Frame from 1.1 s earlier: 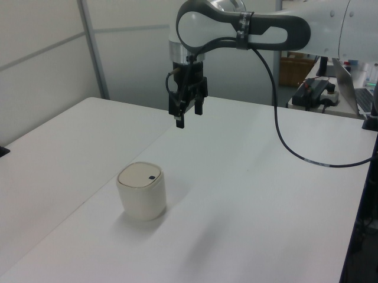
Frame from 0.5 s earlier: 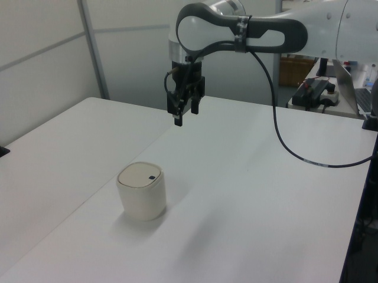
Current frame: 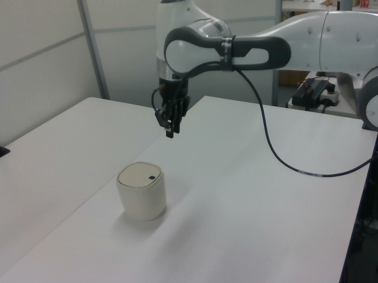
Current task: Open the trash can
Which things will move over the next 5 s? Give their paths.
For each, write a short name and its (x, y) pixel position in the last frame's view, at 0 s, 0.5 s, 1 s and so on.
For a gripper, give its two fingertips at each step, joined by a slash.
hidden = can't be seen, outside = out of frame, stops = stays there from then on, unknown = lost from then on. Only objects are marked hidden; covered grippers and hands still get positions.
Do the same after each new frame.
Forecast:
cream trash can lid: (139, 175) (139, 175) (139, 175) (139, 175) (139, 175) (136, 171) (123, 157) stops
gripper: (176, 132)/(170, 137) (158, 157)/(158, 157) (155, 169)/(155, 170) (155, 177)/(155, 178) (154, 178)/(154, 178) (153, 176)/(153, 177) (161, 144)/(157, 148) (193, 118)/(178, 132) (206, 106)/(189, 122) (209, 105)/(193, 121) (211, 106)/(194, 120)

